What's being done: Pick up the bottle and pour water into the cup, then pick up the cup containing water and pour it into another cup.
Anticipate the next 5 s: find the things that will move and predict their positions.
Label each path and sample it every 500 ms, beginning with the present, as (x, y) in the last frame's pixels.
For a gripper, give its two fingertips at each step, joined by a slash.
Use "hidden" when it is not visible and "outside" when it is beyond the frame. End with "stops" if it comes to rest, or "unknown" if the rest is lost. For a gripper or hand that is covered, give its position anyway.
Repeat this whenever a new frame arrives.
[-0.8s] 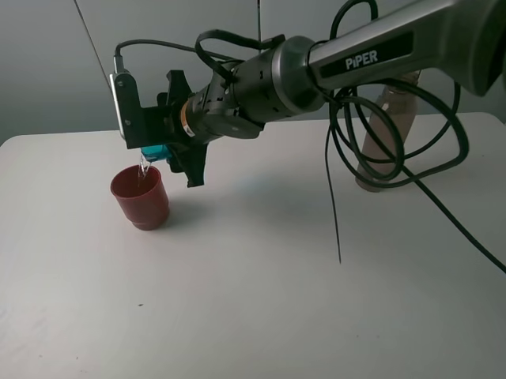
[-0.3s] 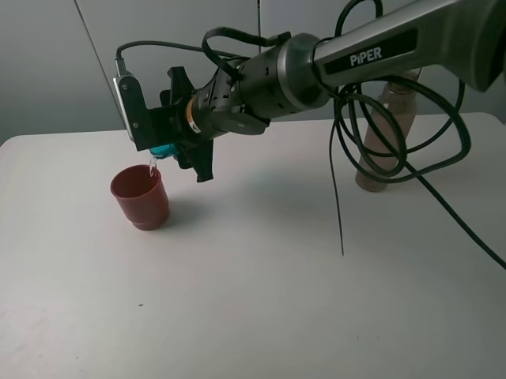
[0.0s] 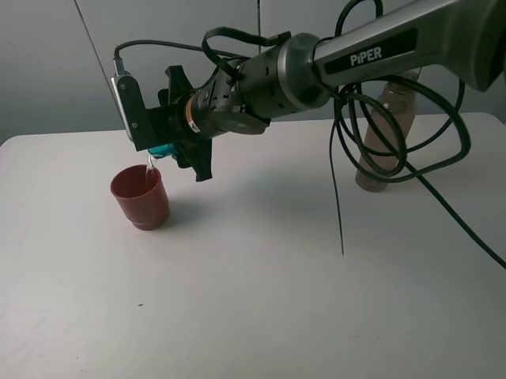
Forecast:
teal translucent cup: (177, 137) (173, 131) (169, 127) (166, 126) (163, 125) (159, 122) (154, 117) (153, 116) (149, 117) stops
black robot gripper: (176, 157)/(165, 115) (172, 152)/(161, 109) (169, 148)/(157, 105) (169, 147)/(154, 105) (168, 147)/(151, 105) (166, 143)/(146, 102) (164, 138)/(140, 97) (165, 136)/(139, 96) (165, 135)/(133, 97) (164, 136)/(130, 98) (160, 138)/(131, 96)

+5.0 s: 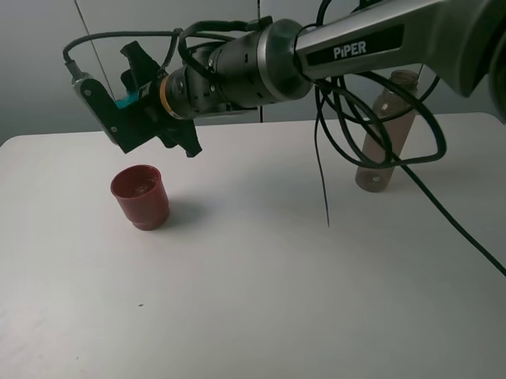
teal translucent cup: (146, 118) (185, 92) (257, 135) (269, 163) (272, 175) stops
black robot gripper: (160, 138)/(131, 96) (177, 114)/(184, 71) (238, 153)/(265, 119) (248, 171)/(283, 149) (245, 177)/(289, 160) (241, 166)/(295, 149) (251, 138)/(301, 126) outside outside outside outside

